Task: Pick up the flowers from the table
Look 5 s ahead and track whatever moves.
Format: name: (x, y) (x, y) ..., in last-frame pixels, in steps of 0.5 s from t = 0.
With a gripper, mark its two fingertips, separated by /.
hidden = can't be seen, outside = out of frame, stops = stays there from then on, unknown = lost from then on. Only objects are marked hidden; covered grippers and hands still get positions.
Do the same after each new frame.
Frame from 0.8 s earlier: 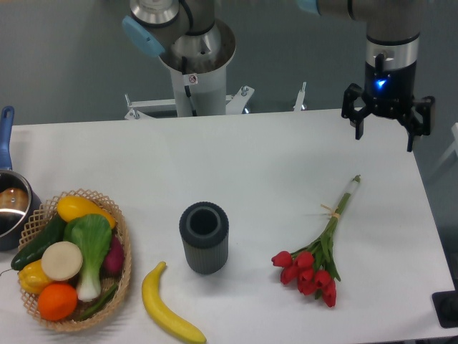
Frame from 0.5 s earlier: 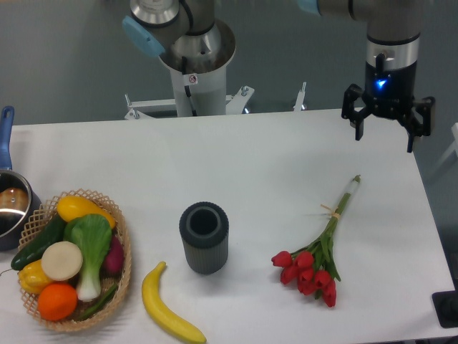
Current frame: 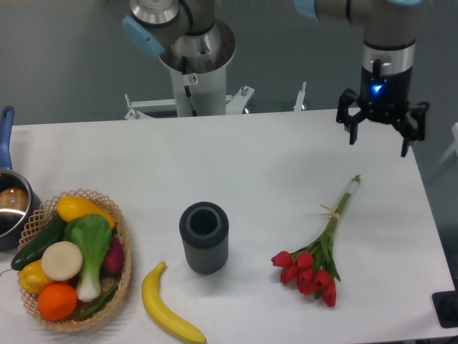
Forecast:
gripper: (404, 152)/(356, 142) (385, 169)/(339, 159) (364, 195)/(320, 184) (347, 220)/(307, 205) (347, 234)/(308, 218) (345, 244)/(308, 227) (340, 246)/(305, 229) (335, 250)/(301, 231) (336, 251)/(301, 233) (327, 250)/(309, 240) (326, 247)/(317, 242)

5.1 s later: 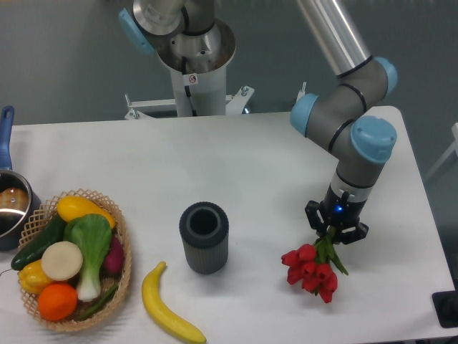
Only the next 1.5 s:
bouquet of red tulips: (322, 252) (341, 243) (360, 223) (375, 213)
gripper: (326, 246)/(318, 242) (348, 240)/(337, 236) (362, 221)/(349, 218) (378, 211)/(365, 208)

